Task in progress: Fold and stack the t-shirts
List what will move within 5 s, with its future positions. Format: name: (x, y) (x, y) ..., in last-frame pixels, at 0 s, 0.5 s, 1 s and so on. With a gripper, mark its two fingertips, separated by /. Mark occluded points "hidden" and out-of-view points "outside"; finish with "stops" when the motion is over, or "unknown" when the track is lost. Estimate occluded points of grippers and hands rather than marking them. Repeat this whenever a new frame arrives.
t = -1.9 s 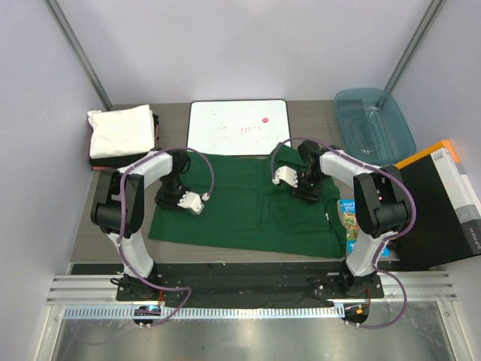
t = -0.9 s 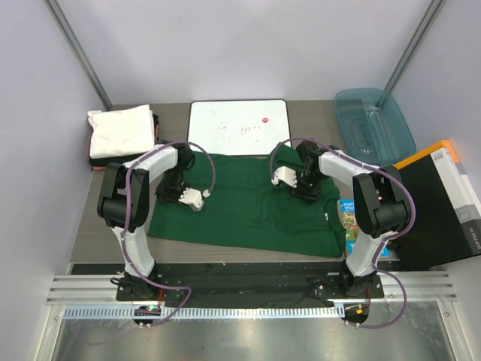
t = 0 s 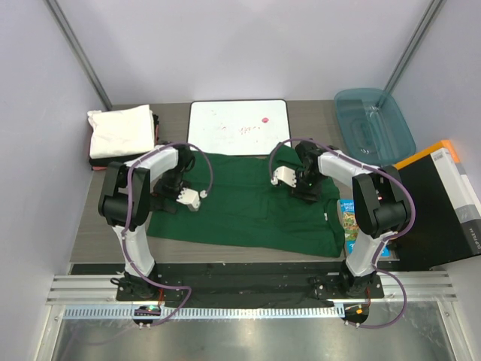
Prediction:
green t-shirt: (250, 201) (250, 201) (250, 201) (250, 201) (250, 201) (250, 201) (250, 200) (250, 199) (250, 198) (250, 192) (248, 188)
robot's left gripper: (161, 193)/(150, 211) (173, 153)/(171, 170) (177, 149)/(176, 166) (176, 143)/(174, 162) (176, 141)/(174, 161) (176, 137)/(174, 158) (176, 135)/(174, 155) (176, 137)/(174, 157) (177, 153)/(177, 153) (175, 148)/(175, 148) (169, 133)/(169, 133)
robot's right gripper: (309, 203)/(309, 192) (299, 155)/(308, 142) (303, 150)/(313, 141) (313, 160)/(321, 154) (312, 162)/(319, 157) (314, 164)/(316, 163) (315, 155)/(315, 155) (310, 147)/(310, 147) (307, 133)/(307, 133) (307, 130)/(307, 130) (302, 122)/(302, 122)

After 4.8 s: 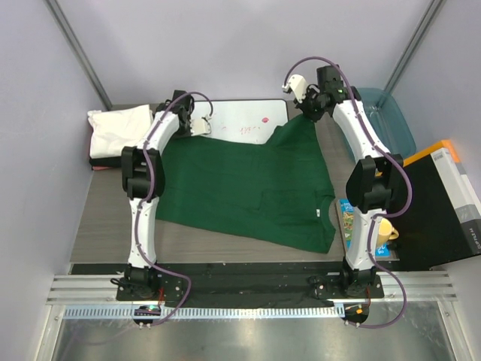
green t-shirt: (249, 186) (246, 193) (241, 200) (240, 203) (240, 206) (240, 206) (240, 206) (240, 205) (240, 204) (252, 189) (263, 178)
robot's left gripper: (171, 136)/(171, 137) (163, 144)/(163, 144) (158, 144)/(158, 144) (159, 153)/(159, 153) (155, 166)/(155, 166) (153, 169)/(153, 170) (152, 167)/(150, 178) (158, 163)/(158, 163) (163, 159)/(163, 159) (162, 157)/(162, 157) (164, 147)/(163, 161)
robot's right gripper: (304, 115)/(304, 115) (302, 137)/(302, 137) (300, 186)/(300, 186) (311, 189)/(311, 189) (317, 204)/(317, 204) (309, 214)/(309, 214) (307, 228)/(304, 217) (315, 190)/(315, 190) (309, 190)/(309, 190) (316, 158)/(316, 158) (314, 151)/(318, 144)

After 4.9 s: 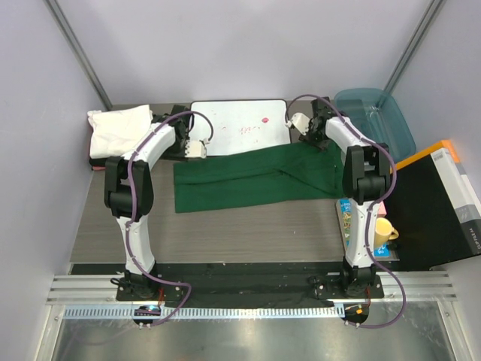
robot's left gripper: (163, 149)/(162, 158) (176, 141)/(174, 165) (177, 143)/(175, 167) (177, 142)/(176, 166) (178, 141)/(177, 164) (178, 141)/(177, 164) (178, 140)/(177, 164) (179, 140)/(177, 163) (181, 149)/(181, 156) (187, 167)/(187, 167) (185, 175)/(185, 175)
robot's right gripper: (318, 150)/(321, 144) (299, 163)/(301, 155) (298, 168)/(300, 160) (297, 162)/(298, 157) (298, 169)/(299, 162) (298, 165)/(298, 165) (293, 179)/(293, 179) (293, 197)/(291, 188) (282, 165)/(282, 165) (283, 165)/(283, 165) (285, 168)/(285, 168)

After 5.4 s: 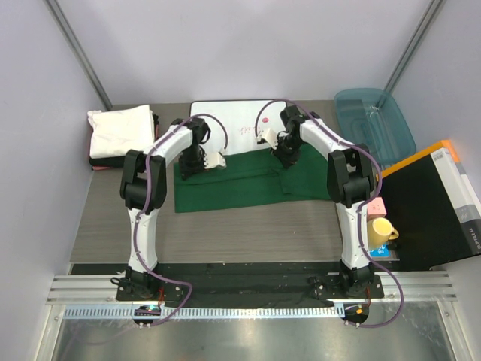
robot's left gripper: (186, 179)/(186, 179) (183, 189)/(183, 189) (182, 163)/(182, 163) (182, 176)/(182, 176) (183, 187)/(183, 187) (185, 191)/(185, 191) (184, 202)/(184, 202) (185, 197)/(185, 197) (186, 195)/(186, 195) (184, 197)/(184, 197) (186, 185)/(186, 186)
robot's right gripper: (285, 167)/(285, 167) (284, 167)/(284, 167) (285, 168)/(285, 168) (285, 168)/(285, 168) (285, 168)/(285, 168) (285, 168)/(285, 168) (285, 170)/(286, 167) (280, 159)/(280, 159) (276, 174)/(276, 174) (284, 174)/(284, 174) (306, 150)/(306, 150)

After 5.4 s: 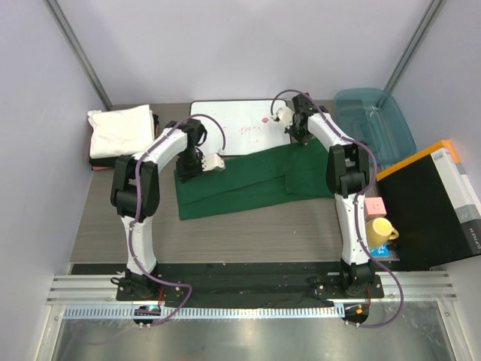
green t-shirt: (263, 178) (262, 167) (262, 165) (262, 165) (262, 166) (274, 178) (281, 188) (277, 193) (277, 193) (277, 192) (273, 187)
robot's left gripper: (185, 183)/(185, 183) (184, 179)/(184, 179) (178, 168)/(178, 168) (157, 140)/(157, 140) (146, 136)/(146, 136) (149, 128)/(149, 128) (158, 132)/(158, 132) (166, 121)/(166, 121) (167, 122)/(167, 122) (168, 120)/(168, 120) (169, 117)/(169, 117)
robot's right gripper: (304, 143)/(304, 143) (290, 125)/(290, 125) (274, 117)/(274, 117) (217, 160)/(217, 160) (206, 176)/(206, 176) (231, 203)/(231, 203) (251, 220)/(251, 216) (265, 125)/(265, 125) (280, 131)/(280, 131) (282, 132)/(282, 132) (275, 130)/(275, 130)

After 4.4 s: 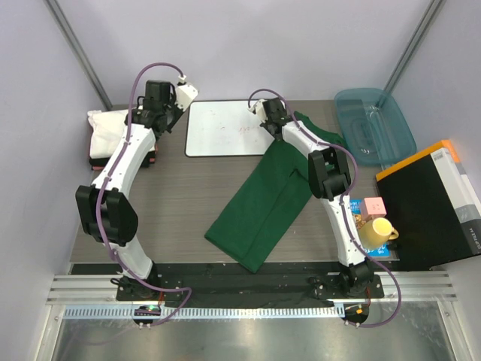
green t-shirt: (277, 193) (273, 188) (265, 187) (261, 188) (260, 184) (262, 176) (264, 167) stops
robot's left gripper: (168, 119)/(168, 119) (169, 117)/(169, 117) (169, 119)/(169, 119) (167, 120)/(167, 120) (165, 118)/(165, 118) (165, 118)/(165, 119) (166, 123)/(166, 123) (166, 123)/(172, 129) (213, 190)/(208, 212) (223, 211)/(210, 228) (226, 214)/(225, 215)
robot's right gripper: (281, 132)/(281, 132) (277, 131)/(277, 131) (249, 130)/(249, 130) (240, 129)/(241, 128) (268, 125)/(268, 125) (266, 140)/(266, 140) (269, 123)/(269, 123) (268, 131)/(279, 111) (291, 227)/(284, 204) (293, 239)/(283, 219) (276, 230)/(269, 217)

